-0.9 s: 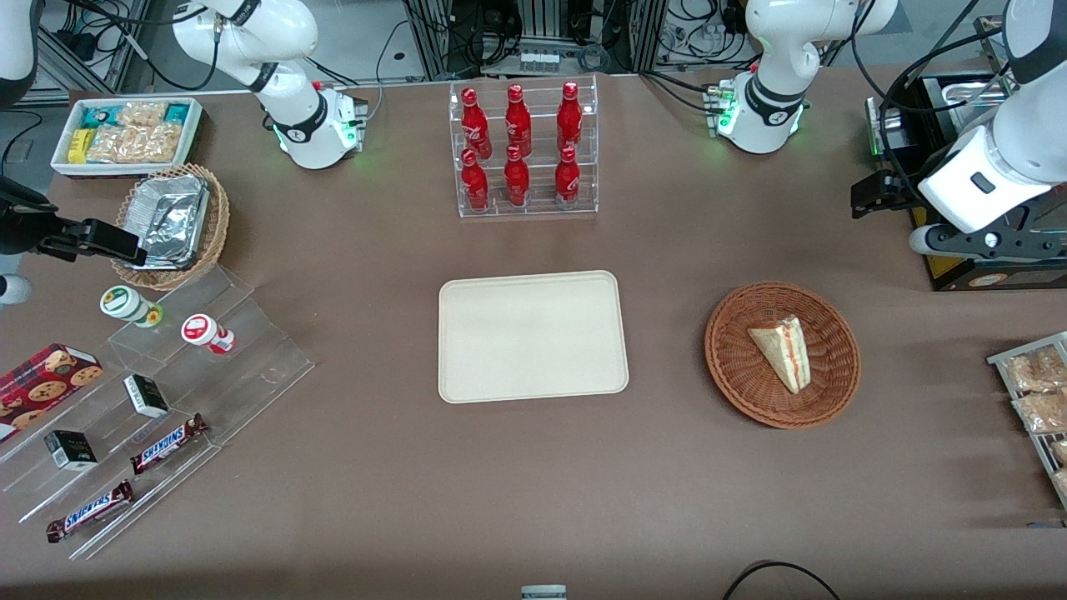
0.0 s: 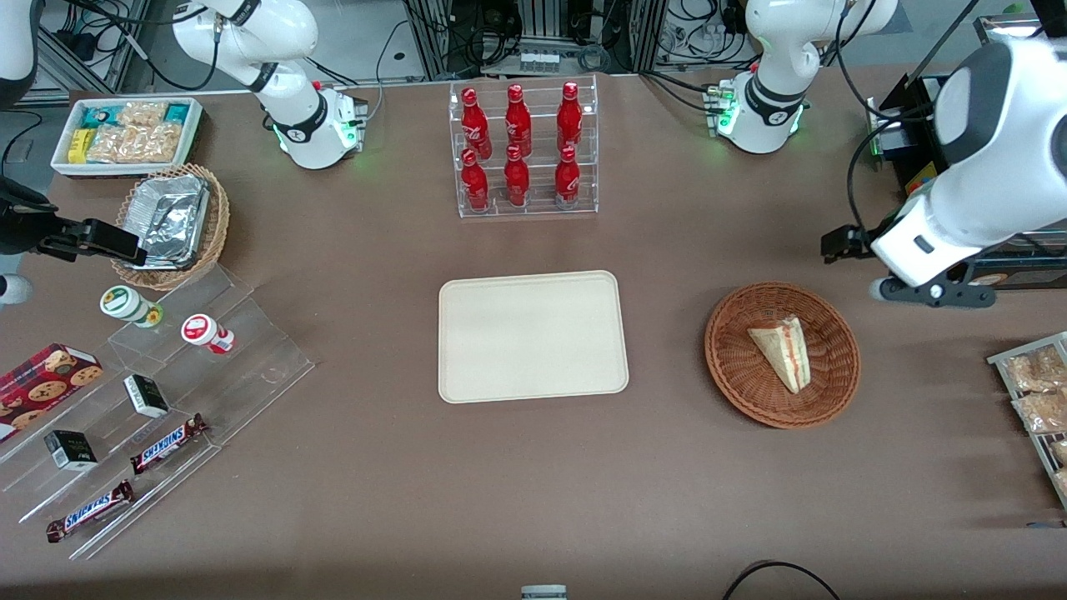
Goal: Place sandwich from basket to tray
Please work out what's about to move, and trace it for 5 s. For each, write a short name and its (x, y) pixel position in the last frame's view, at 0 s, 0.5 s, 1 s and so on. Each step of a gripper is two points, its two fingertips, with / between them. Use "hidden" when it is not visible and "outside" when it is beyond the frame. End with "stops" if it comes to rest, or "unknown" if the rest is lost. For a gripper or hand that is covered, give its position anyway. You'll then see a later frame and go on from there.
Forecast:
triangular sandwich: (784, 352) (784, 352) (784, 352) (784, 352) (784, 352) (784, 351) (788, 346) (751, 341) (678, 343) (605, 345) (553, 343)
gripper: (829, 258)/(891, 263) (795, 299)/(847, 302) (783, 326)/(829, 316) (780, 342)/(816, 318) (771, 345)/(807, 321) (768, 346)/(794, 328) (780, 332)/(792, 325) (754, 322)/(762, 320) (673, 325)/(681, 324) (596, 329)/(604, 328) (544, 328)/(552, 326)

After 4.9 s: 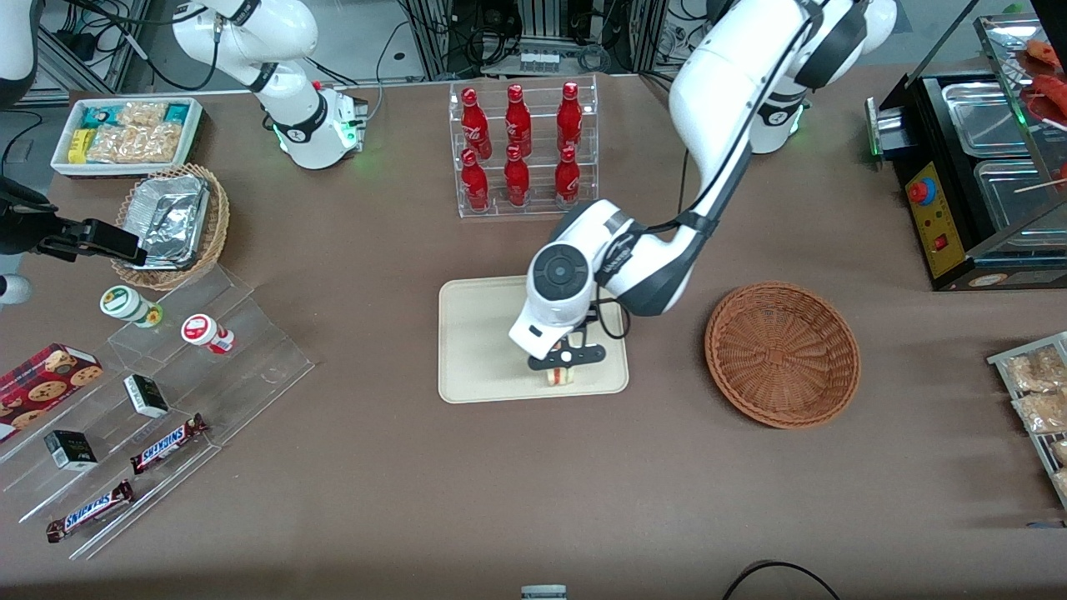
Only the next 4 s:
triangular sandwich: (558, 343) (533, 340) stops
gripper: (553, 329)/(561, 328) (529, 323)/(536, 322) (526, 322)/(533, 320) (512, 326)/(540, 319) (503, 321)/(549, 310) (531, 322)/(583, 318) (626, 328)/(682, 331) (748, 293)/(807, 304) (822, 253)/(888, 261)

